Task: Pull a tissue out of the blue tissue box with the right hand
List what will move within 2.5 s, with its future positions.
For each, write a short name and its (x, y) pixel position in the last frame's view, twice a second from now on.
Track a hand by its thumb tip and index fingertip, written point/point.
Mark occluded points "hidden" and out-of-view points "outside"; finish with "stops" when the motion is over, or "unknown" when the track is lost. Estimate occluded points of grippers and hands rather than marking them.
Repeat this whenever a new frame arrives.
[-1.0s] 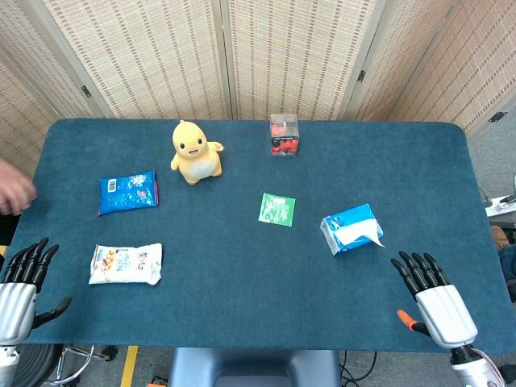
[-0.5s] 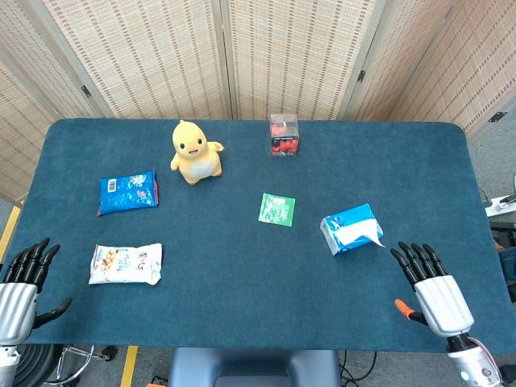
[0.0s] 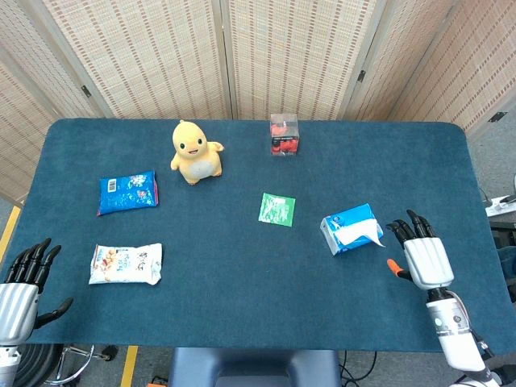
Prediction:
white tissue: (358, 232) (358, 232) (357, 232) (353, 258) (368, 285) (370, 300)
right robot hand: (389, 261)/(387, 226) (369, 246)/(368, 226) (371, 239)/(370, 229) (383, 261)/(381, 252) (397, 286)/(394, 277) (397, 288)/(393, 242)

